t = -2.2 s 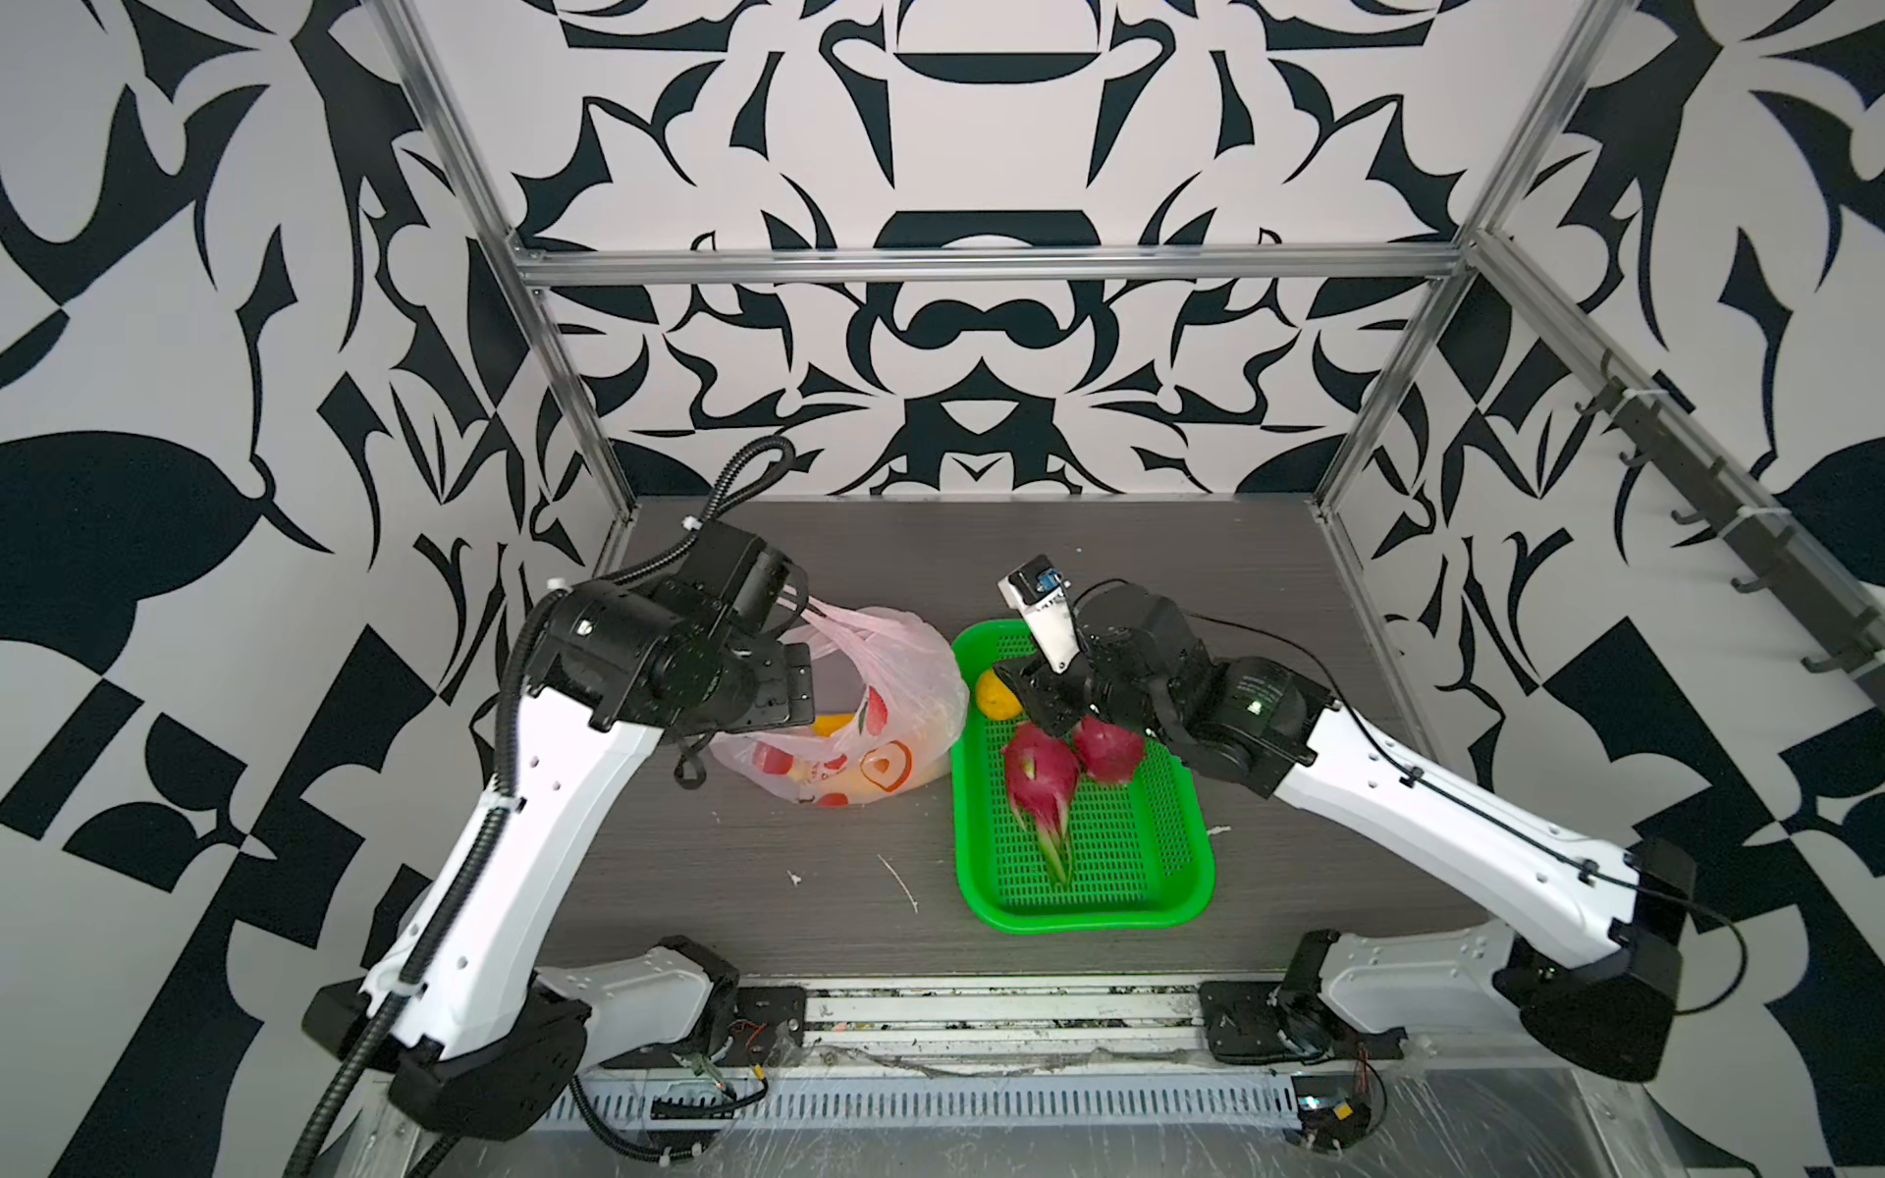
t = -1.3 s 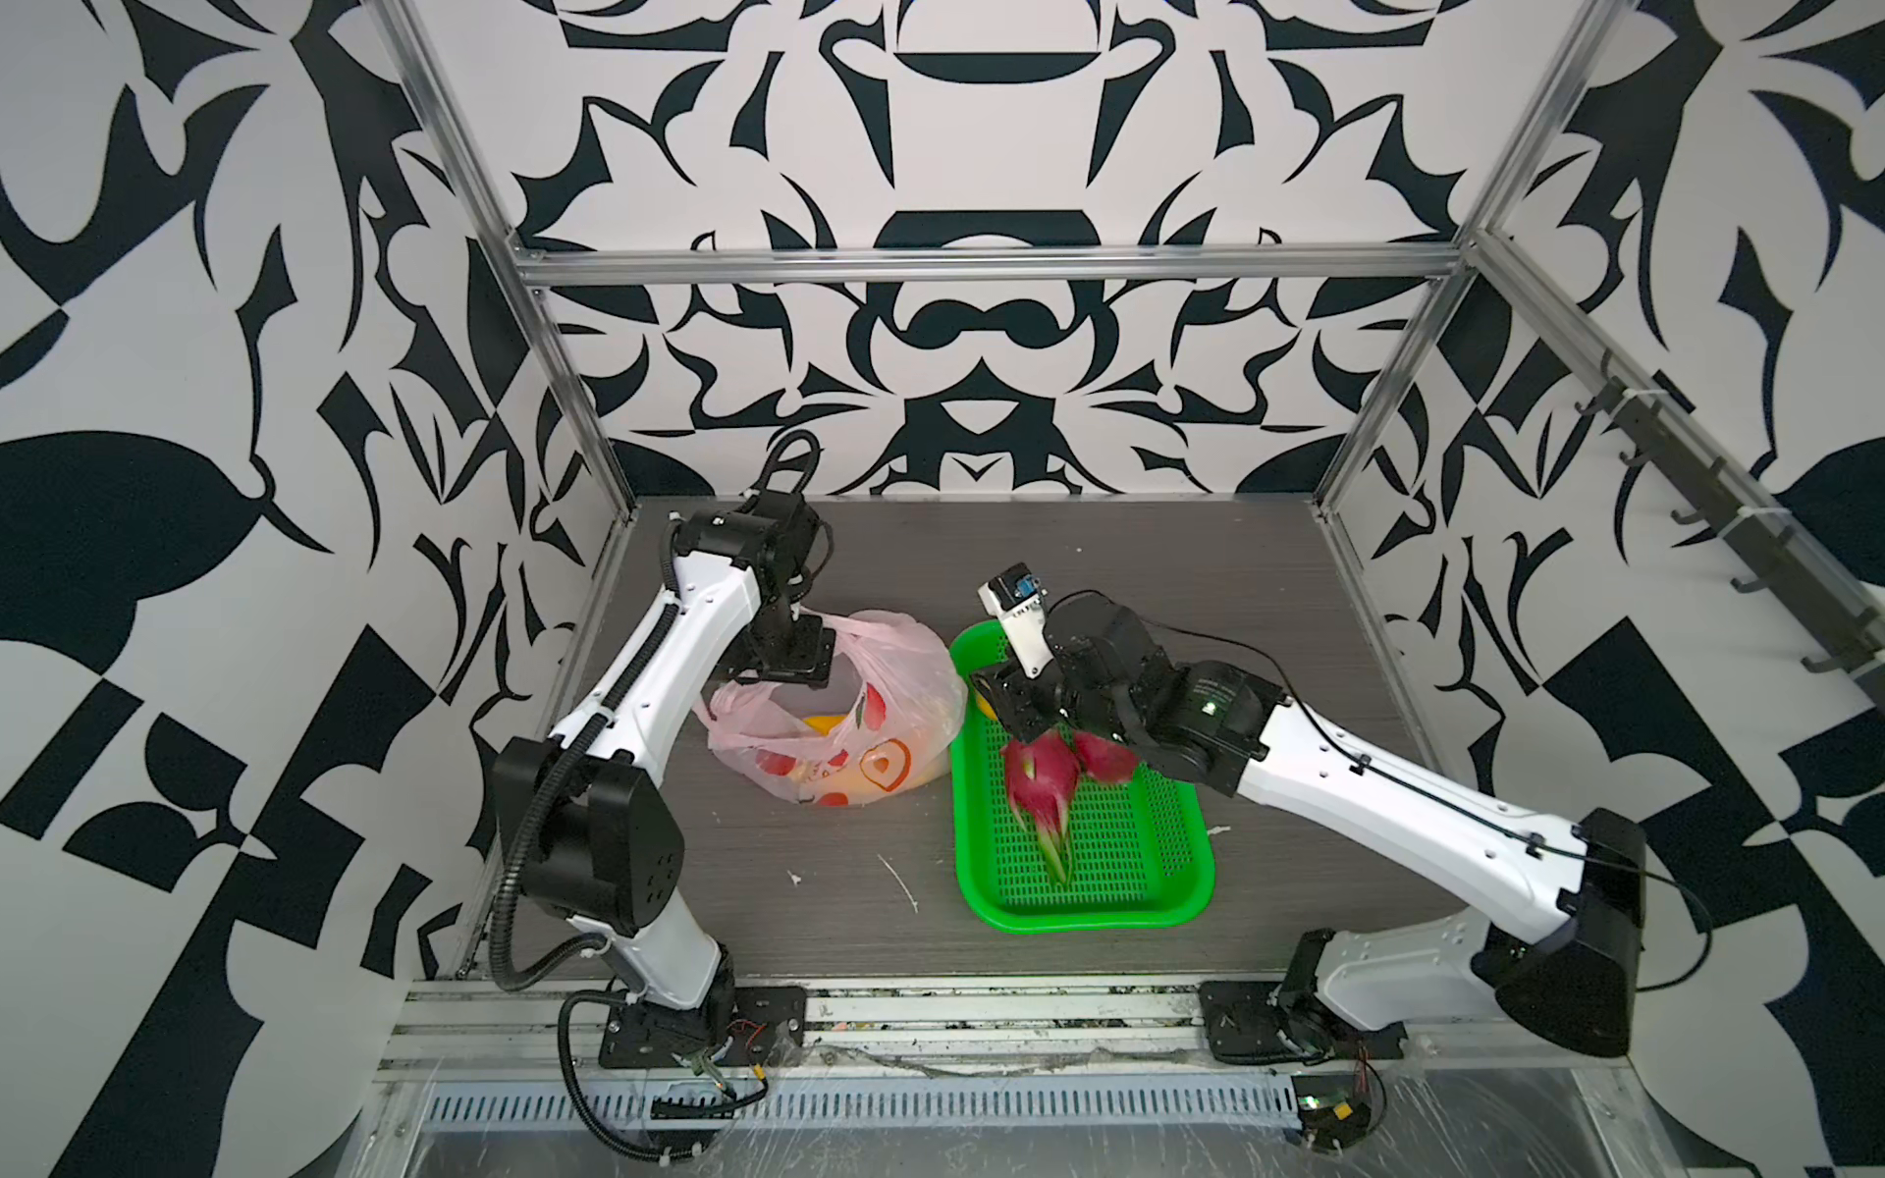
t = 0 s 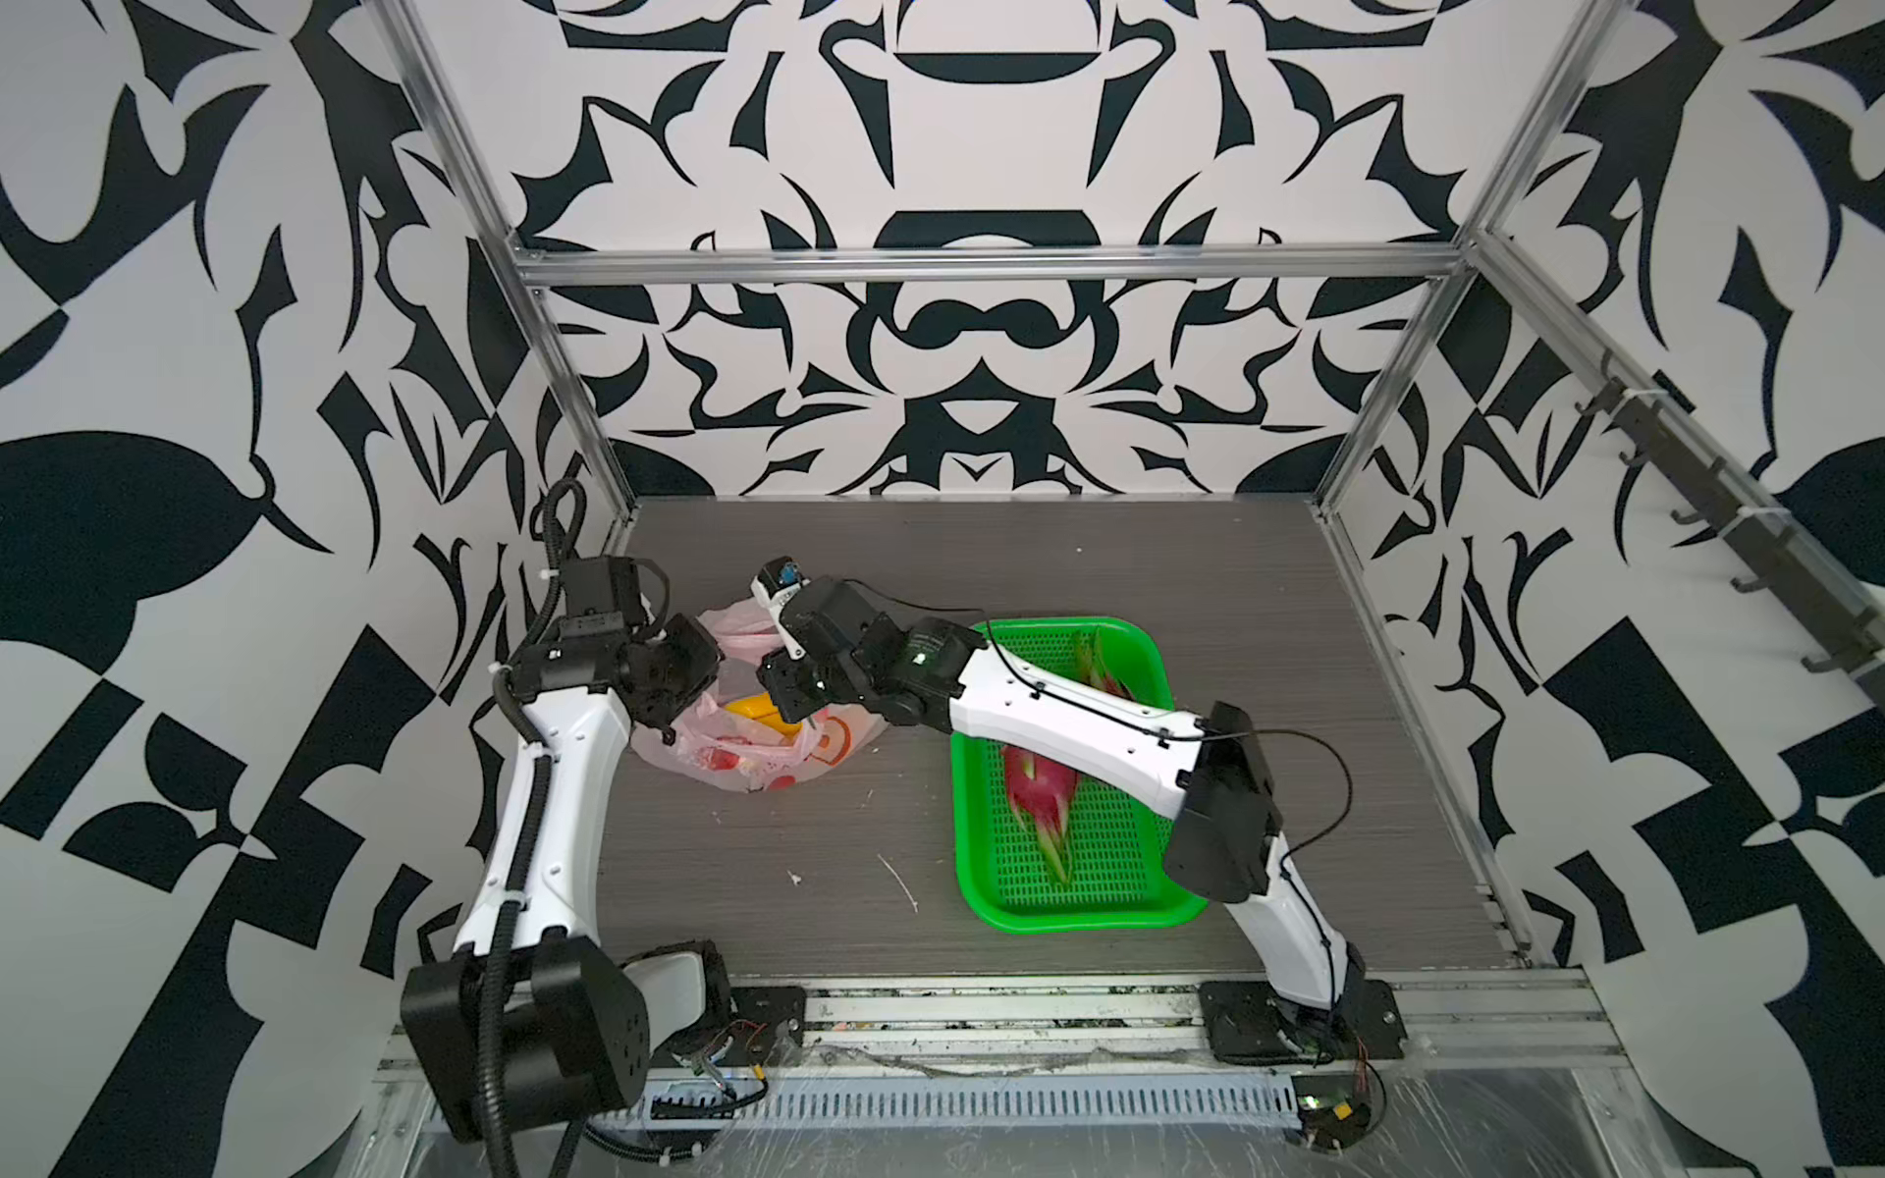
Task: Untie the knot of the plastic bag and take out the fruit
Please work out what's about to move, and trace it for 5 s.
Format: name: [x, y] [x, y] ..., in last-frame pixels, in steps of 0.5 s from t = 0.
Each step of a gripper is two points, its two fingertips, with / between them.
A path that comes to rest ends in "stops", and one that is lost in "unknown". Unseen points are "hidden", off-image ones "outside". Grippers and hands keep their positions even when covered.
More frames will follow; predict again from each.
pink plastic bag: [754, 707] [767, 703] [777, 716] [787, 727] [792, 729] [804, 741] [816, 760] [816, 761] [816, 763] [809, 748] [805, 740]
yellow banana bunch: [766, 719] hidden [795, 720] [807, 716] stops
robot's left gripper: [712, 665]/[713, 665] [743, 676]/[744, 675] [749, 695]/[749, 694] [766, 703]/[767, 702] [787, 703]/[788, 702] [804, 730]/[805, 730] [820, 765]/[821, 765] [816, 767]/[817, 766] stops
robot's right gripper: [758, 679]/[782, 666] [778, 721]/[800, 713] [848, 698]/[871, 691] [838, 674]/[865, 669] [820, 683]/[845, 680] [812, 667]/[843, 667] [803, 636]/[843, 641] [796, 644]/[847, 646] [797, 649]/[847, 647] [814, 641]/[837, 640] [830, 629]/[831, 629]

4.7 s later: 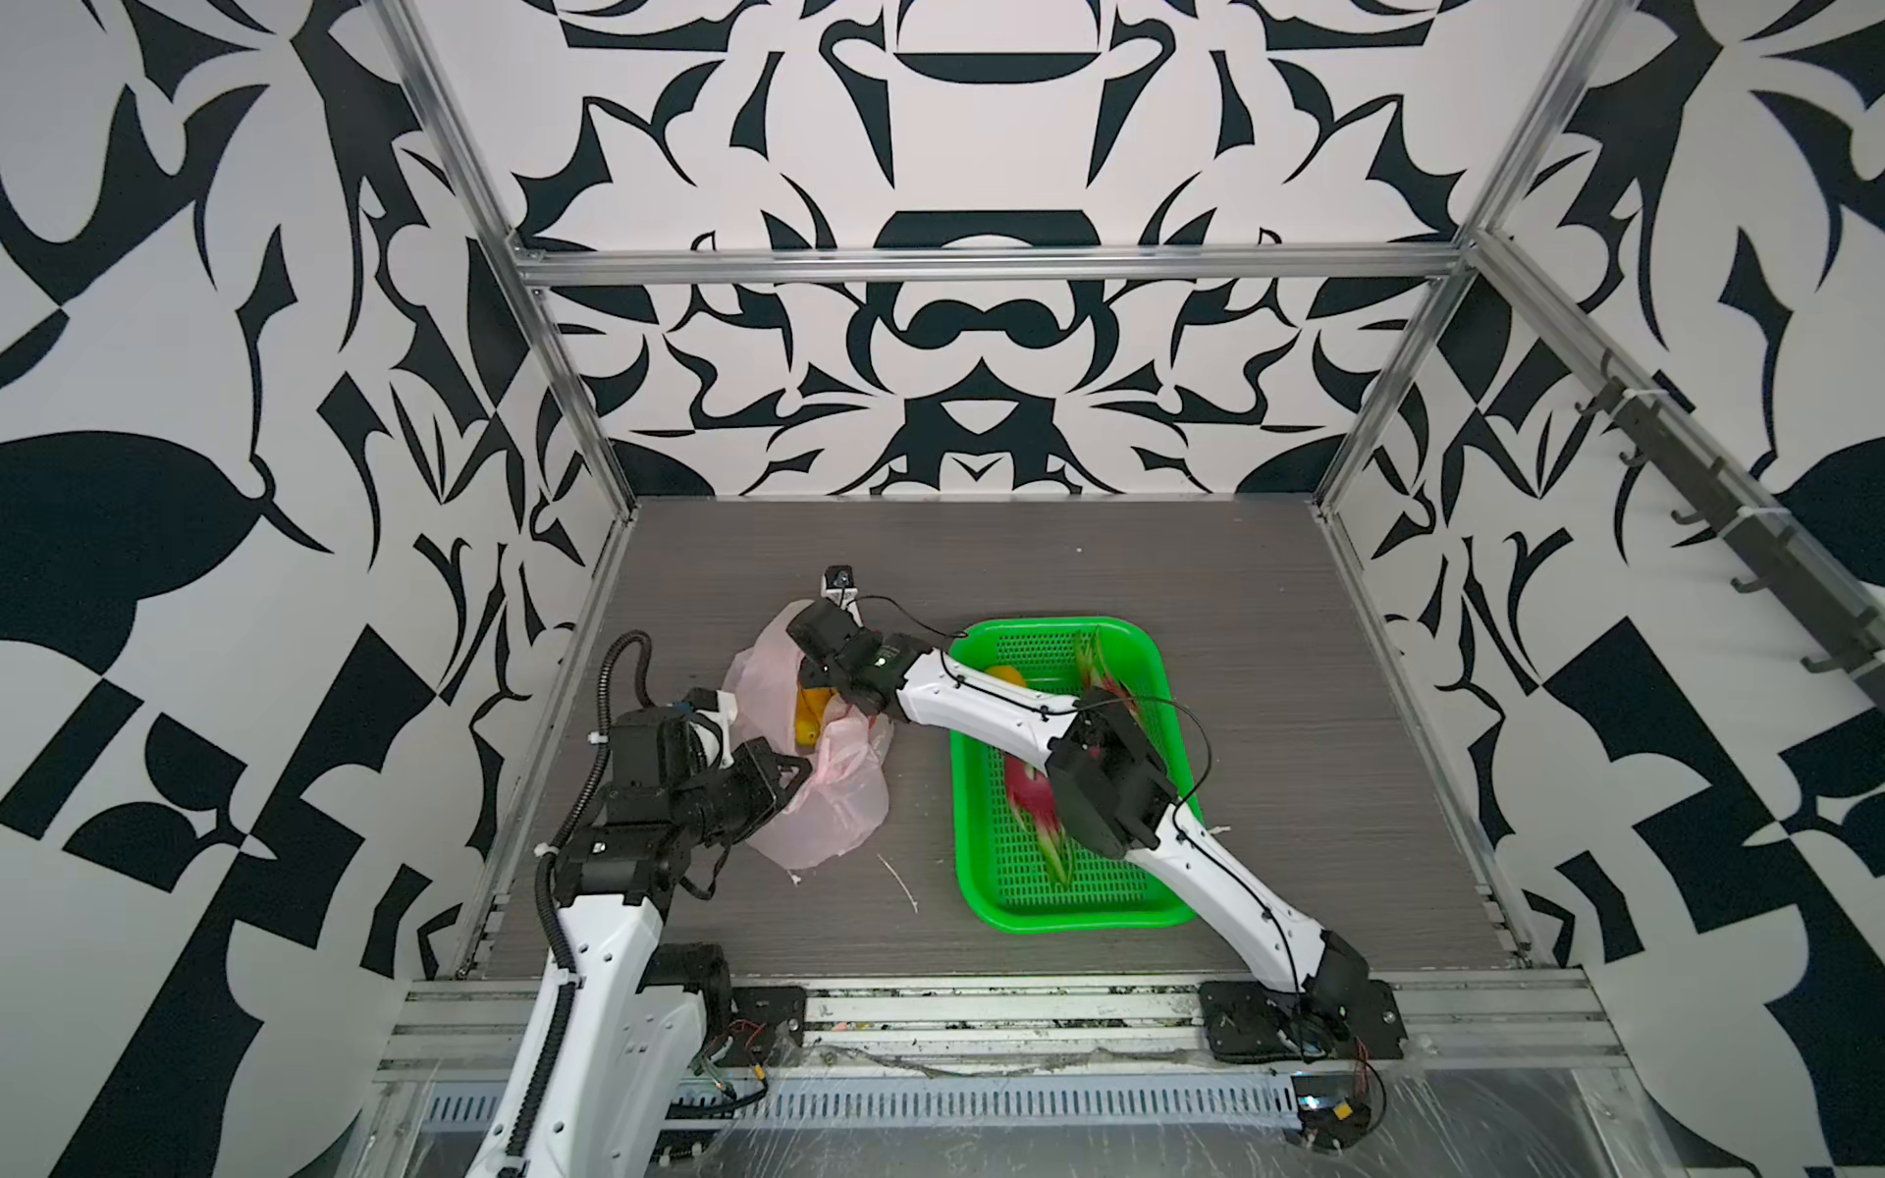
robot's right gripper: [821, 642]/[832, 641] [829, 627]/[830, 626] [815, 631]/[830, 631] [807, 628]/[827, 625] [816, 642]/[830, 639] [817, 649]/[836, 645] [805, 659]/[830, 653] [801, 718]/[831, 709] [828, 746]/[852, 741] [831, 723]/[863, 719] [833, 699]/[868, 697]

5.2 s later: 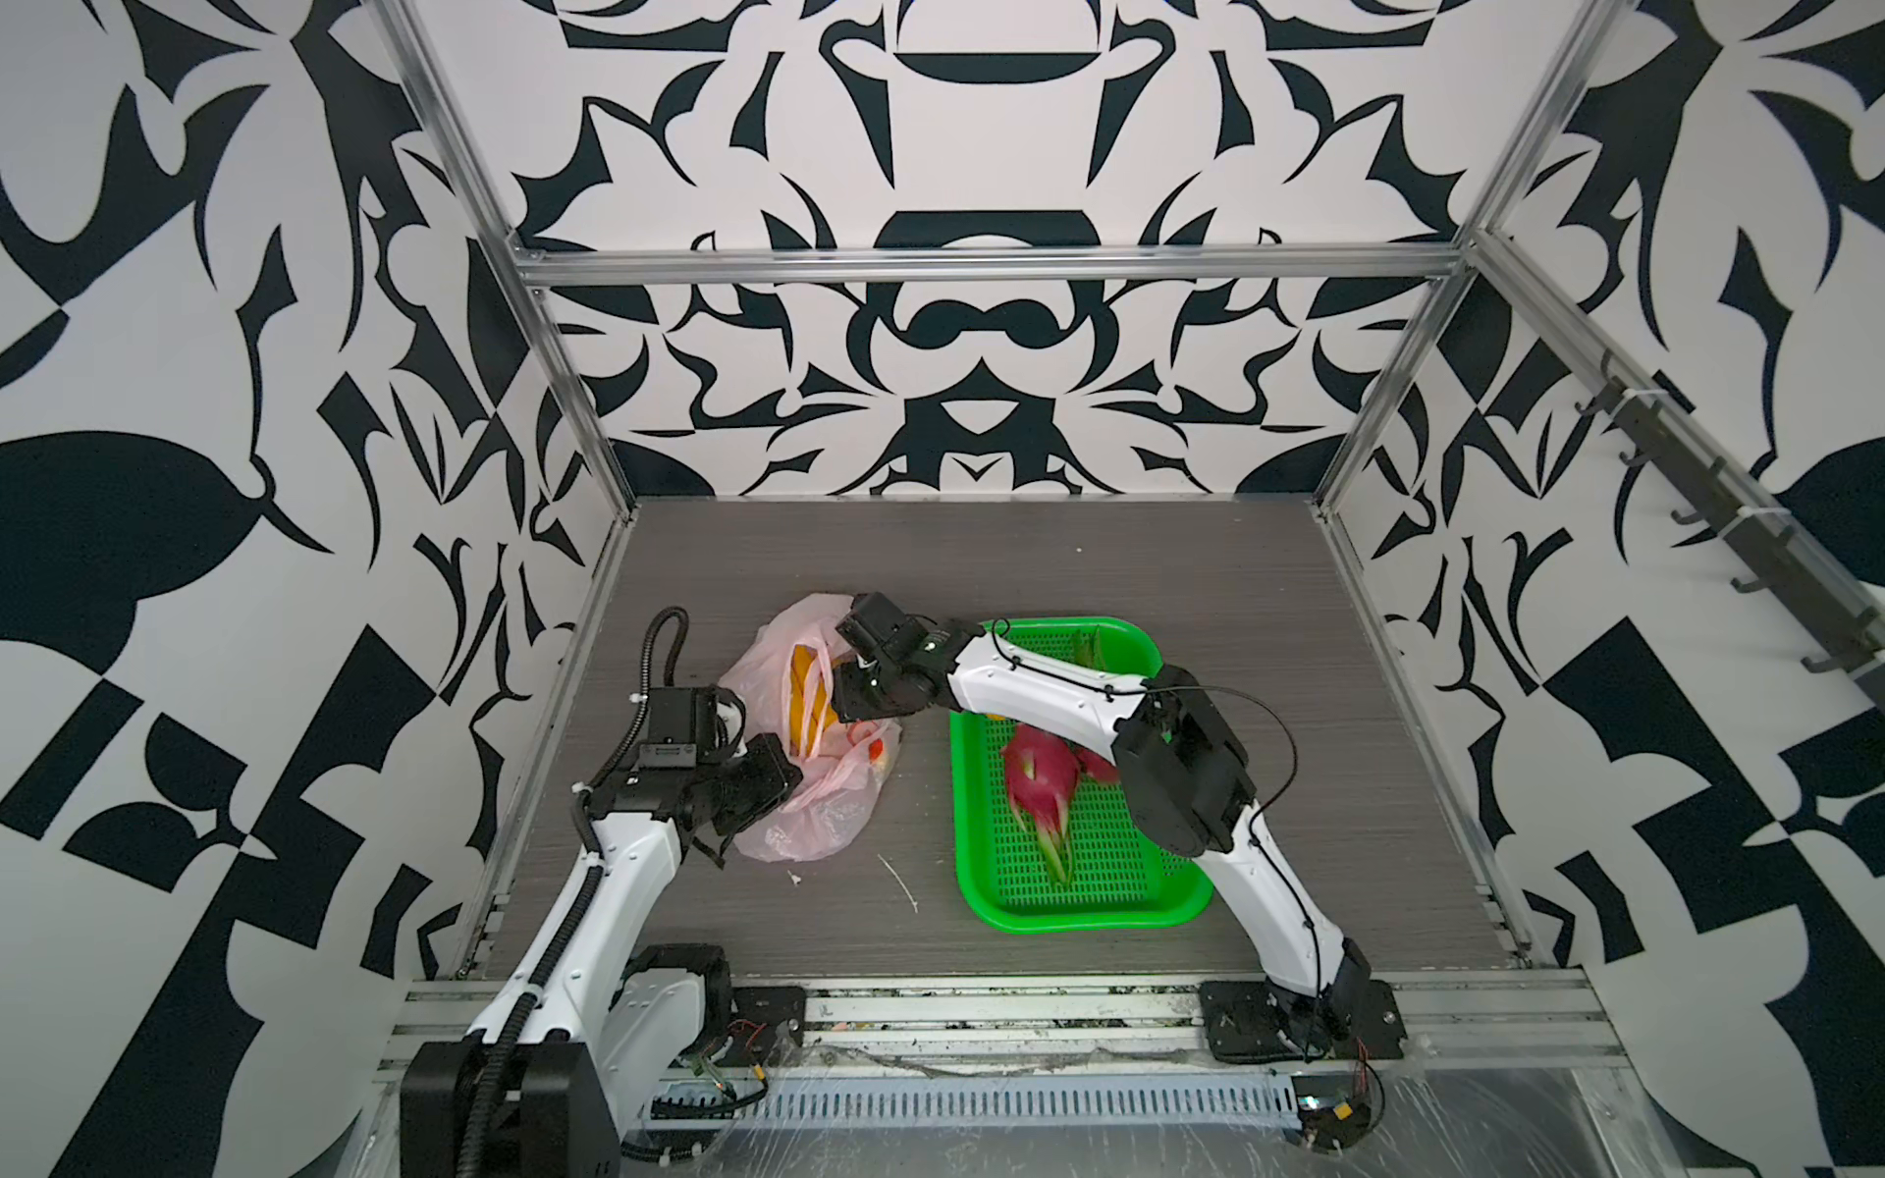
pink plastic bag: [807, 733] [807, 730] [809, 724] [808, 714] [803, 708] [796, 703] stops
yellow banana bunch: [816, 710] [813, 707] [815, 700] [818, 691] [817, 684] [814, 680] [813, 675] stops
robot's left gripper: [798, 776]/[799, 775] [794, 775]/[795, 774] [794, 760]/[795, 759] [794, 746]/[795, 746] [795, 739]/[796, 739] [795, 720]/[796, 720] [800, 711]/[801, 711] [769, 674]/[812, 654] [718, 647]/[796, 612] [690, 641]/[766, 614] [751, 644]/[804, 624]
robot's right gripper: [832, 705]/[867, 701] [815, 682]/[848, 675] [831, 686]/[863, 679] [829, 674]/[861, 669] [824, 681]/[854, 677] [815, 681]/[840, 677] [815, 690]/[831, 688] [818, 686]/[834, 684] [816, 682]/[832, 677] [820, 663]/[835, 656] [825, 665]/[840, 658]

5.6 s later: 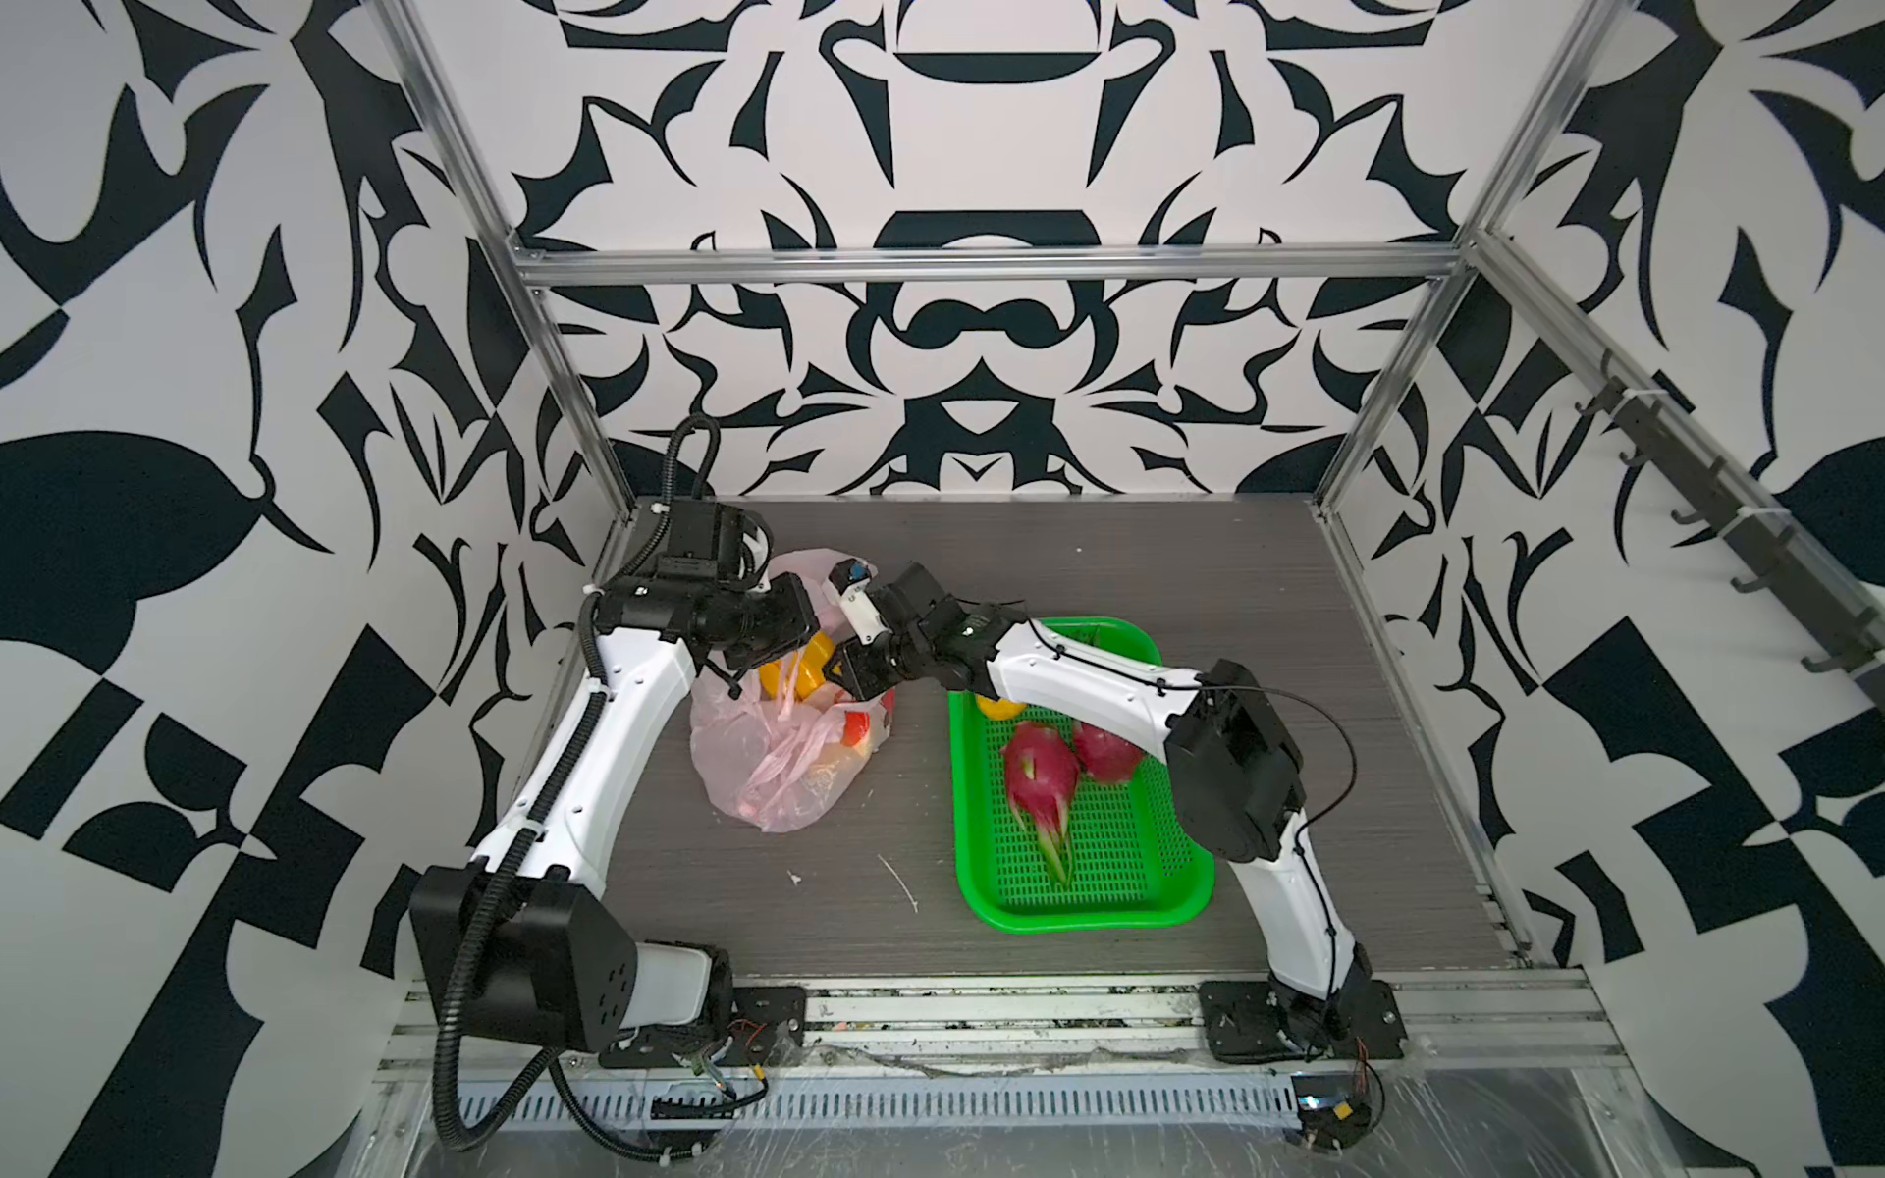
pink plastic bag: [789, 698] [795, 727] [810, 710] [816, 722] [828, 714] [821, 694] [821, 684] [826, 676] [828, 684] [832, 696] [834, 698]
yellow banana bunch: [801, 671] [807, 677] [819, 680] [816, 654] [811, 617] [808, 598] stops
robot's left gripper: [811, 626]/[816, 623] [778, 576]/[779, 575] [744, 574]/[745, 573] [724, 595]/[725, 595] [752, 646]/[753, 645] [754, 670]/[768, 657] [707, 619]/[746, 597] [678, 570]/[733, 558] [725, 552]/[776, 557] [751, 551]/[785, 558] [761, 554]/[767, 555]
robot's right gripper: [824, 674]/[839, 666] [834, 688]/[849, 678] [850, 680]/[867, 670] [853, 663]/[869, 652] [845, 630]/[861, 621] [835, 599]/[852, 593] [841, 604]/[857, 598] [847, 589]/[864, 582] [841, 586]/[857, 580] [844, 602]/[860, 595] [844, 601]/[860, 595]

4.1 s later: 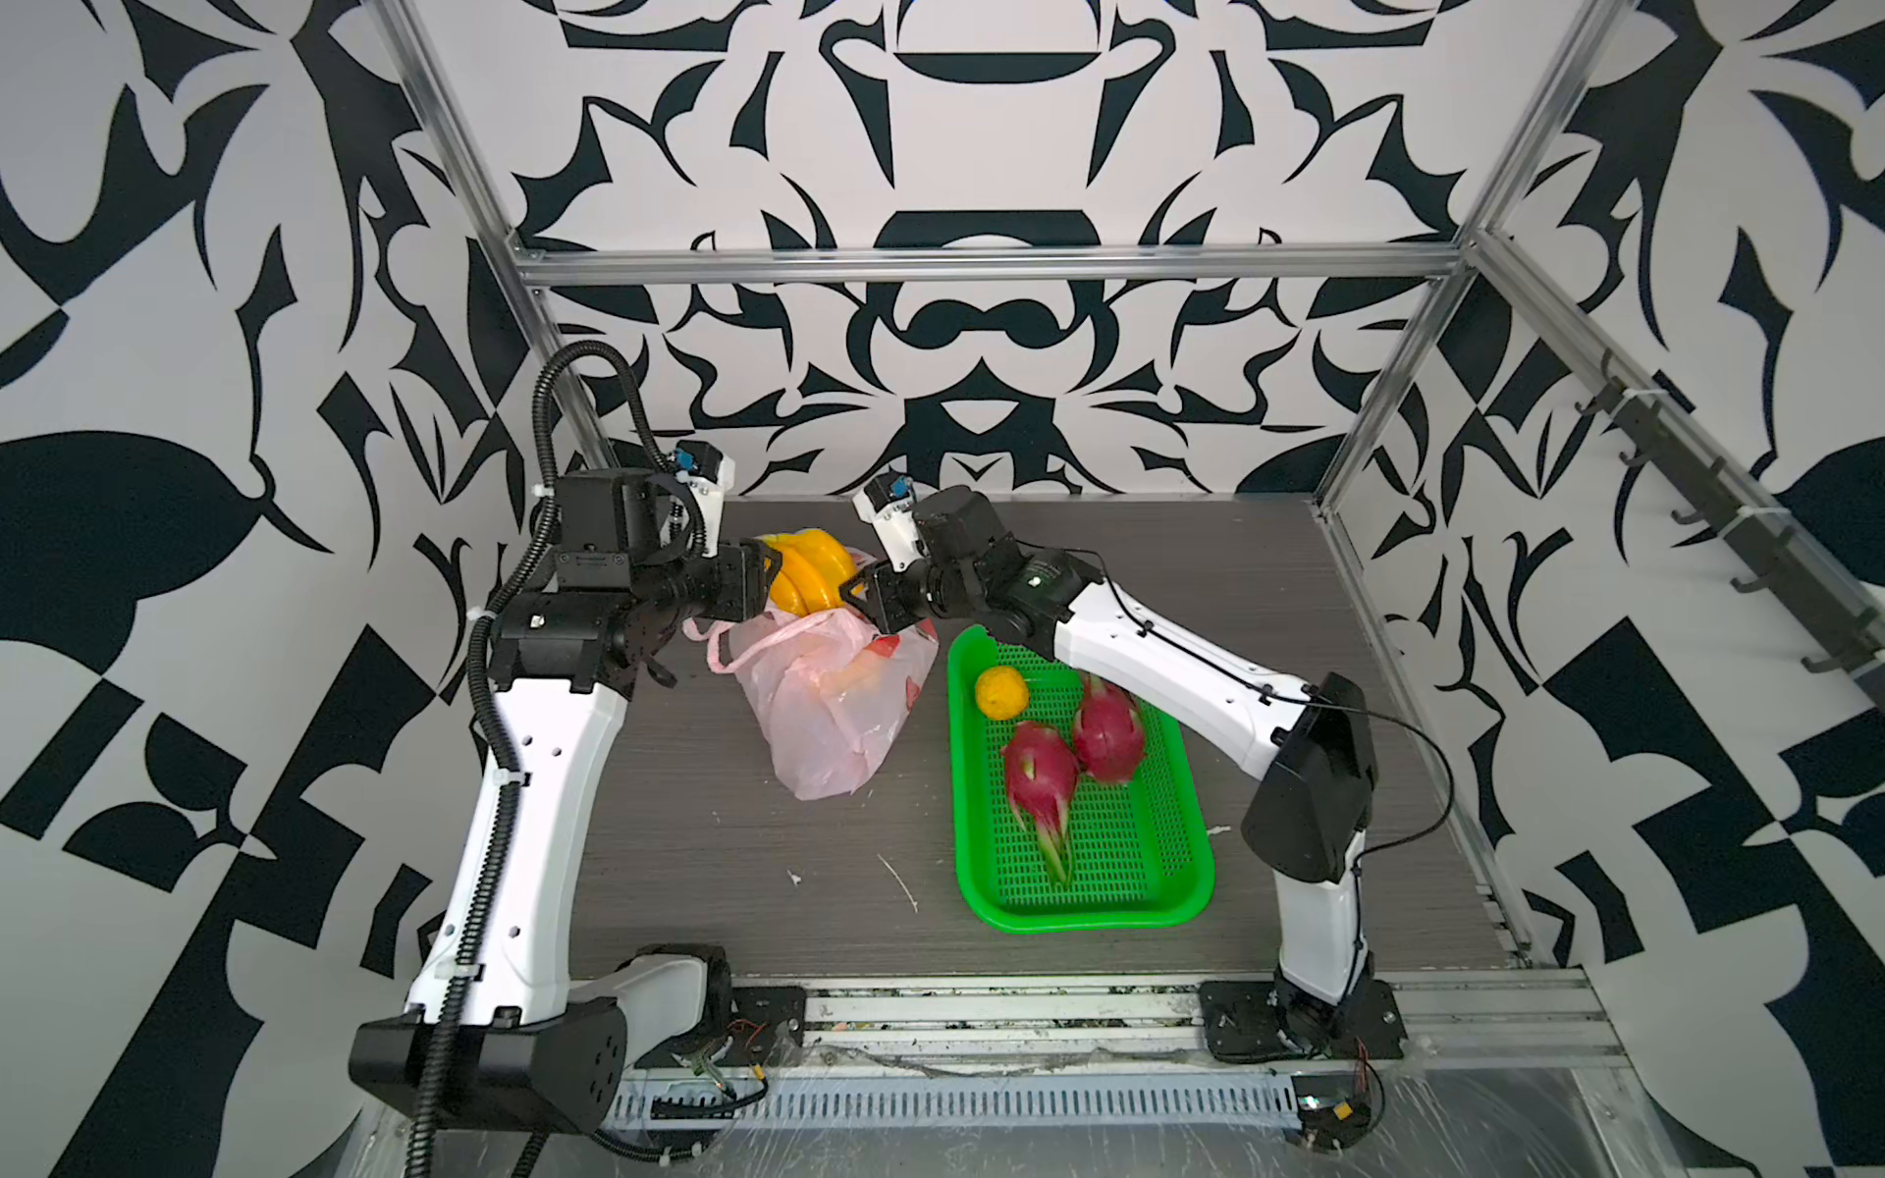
pink plastic bag: [828, 686] [834, 698] [834, 698] [828, 704] [828, 704] [860, 709] [841, 732] [779, 740] [733, 777] stops
yellow banana bunch: [813, 583] [816, 589] [813, 589] [807, 601] [807, 601] [805, 576] [811, 534] [861, 532] [959, 590] [1028, 653] [1069, 681]
robot's left gripper: [730, 553]/[778, 559] [751, 551]/[784, 558] [760, 553]/[767, 555] [757, 569]/[764, 571] [752, 571]/[759, 573] [727, 538]/[734, 540] [701, 502]/[709, 503] [752, 489]/[758, 489] [862, 556]/[868, 556] [943, 606]/[948, 607] [993, 624]/[998, 625]
robot's right gripper: [841, 593]/[857, 586] [843, 601]/[859, 594] [844, 601]/[859, 595] [835, 616]/[855, 607] [826, 619]/[859, 603] [828, 610]/[877, 579] [852, 619]/[906, 587] [956, 594]/[1023, 565] [1106, 605]/[1187, 589] [1153, 607]/[1235, 600] [1170, 606]/[1251, 603]

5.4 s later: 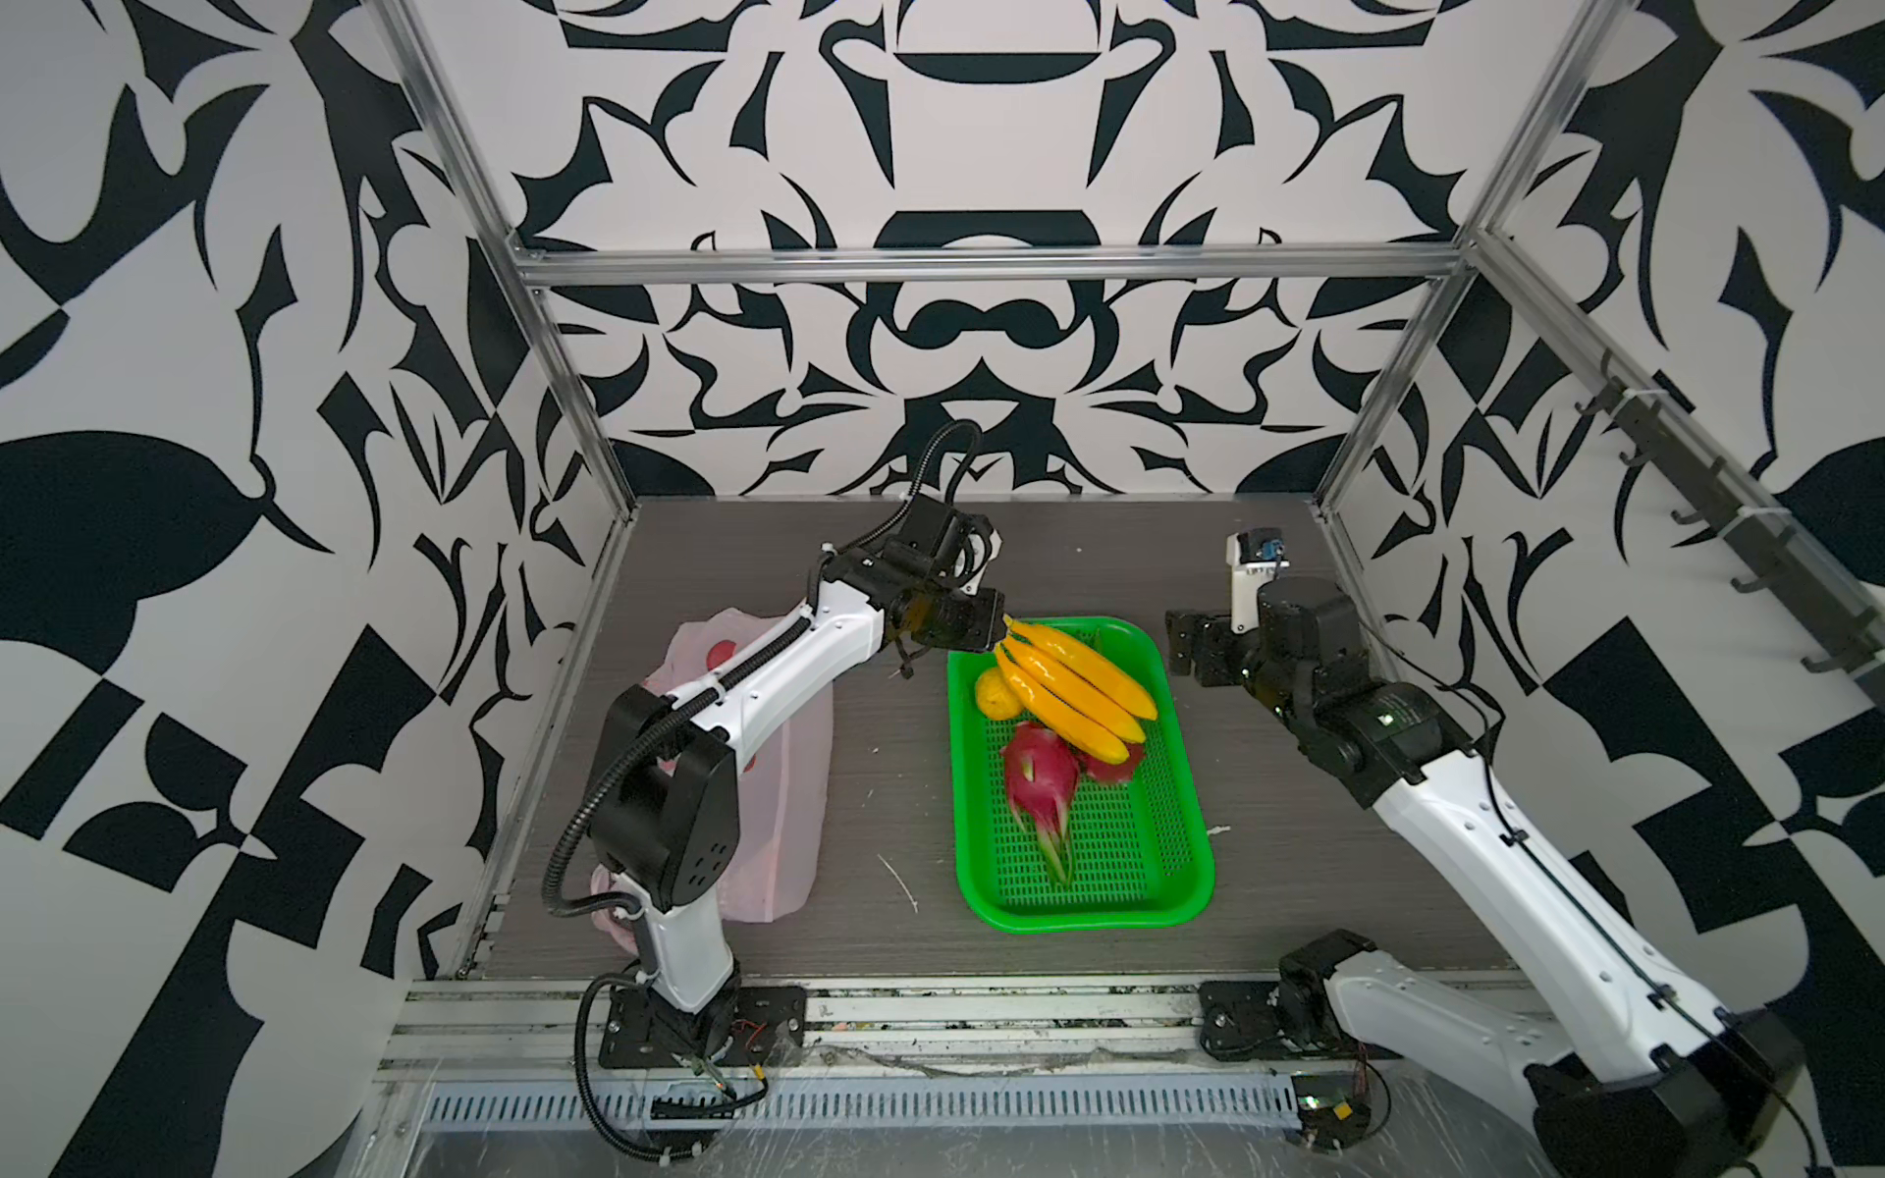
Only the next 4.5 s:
pink plastic bag: [730, 775] [730, 775] [725, 777] [725, 801] [727, 828] stops
robot's left gripper: [999, 631]/[1003, 632] [967, 641]/[1030, 647] [761, 529]/[840, 519] [679, 635]/[755, 622] [704, 677]/[776, 671] [720, 666]/[792, 665] stops
robot's right gripper: [1170, 616]/[1251, 613] [1173, 618]/[1253, 615] [1224, 629]/[1302, 645] [1243, 669]/[1319, 687] [1216, 685]/[1290, 697] [1193, 678]/[1265, 682] [1182, 680]/[1252, 680] [1186, 670]/[1258, 671] [1190, 677]/[1263, 679] [1185, 715]/[1257, 713]

